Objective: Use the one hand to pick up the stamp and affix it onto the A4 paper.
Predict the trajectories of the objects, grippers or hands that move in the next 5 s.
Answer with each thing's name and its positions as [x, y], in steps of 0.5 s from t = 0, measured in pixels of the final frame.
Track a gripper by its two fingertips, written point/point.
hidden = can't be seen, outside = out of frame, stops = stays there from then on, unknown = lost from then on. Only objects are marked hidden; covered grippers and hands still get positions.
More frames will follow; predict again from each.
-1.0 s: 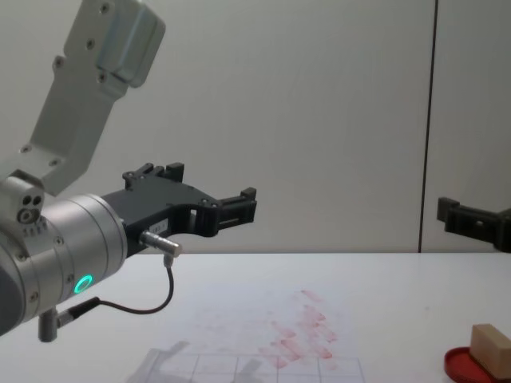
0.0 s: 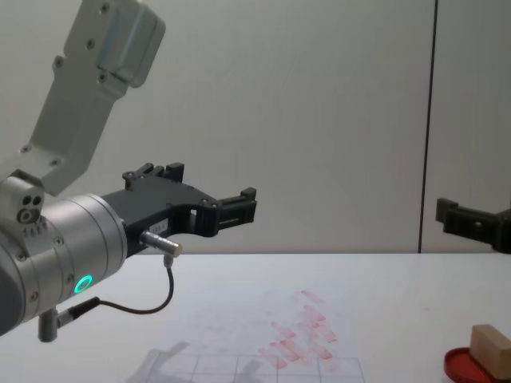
wooden block stamp: [493, 351] [493, 351] [493, 351] [493, 351] [493, 352] [499, 352] [496, 342] [458, 281] [375, 280] [310, 322] [308, 347]
robot's right gripper: [438, 209]/[508, 196] [428, 240]/[501, 230] [426, 290]/[500, 283] [428, 313]/[504, 308] [455, 335]/[509, 331] [483, 347]/[502, 345] [481, 335]/[500, 334] [447, 275]/[464, 274] [364, 275]/[380, 273] [298, 318]/[313, 314] [295, 348]/[310, 344]

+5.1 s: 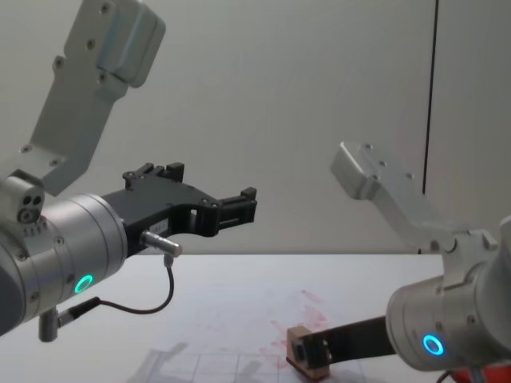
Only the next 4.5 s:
wooden block stamp: [307, 353] [309, 355] [314, 353] [341, 307] [397, 254] [453, 271] [475, 319] [473, 342] stops
white A4 paper with grid and red marks: [258, 339] [260, 342] [264, 341] [271, 331] [270, 334] stops
robot's right gripper: [296, 353]/[311, 348] [302, 370]/[317, 365] [305, 374]/[320, 369] [324, 309]/[339, 305] [391, 244]/[407, 241] [450, 273]/[467, 270] [463, 328]/[480, 325] [449, 351]/[483, 346] [431, 315]/[498, 303] [445, 256]/outside

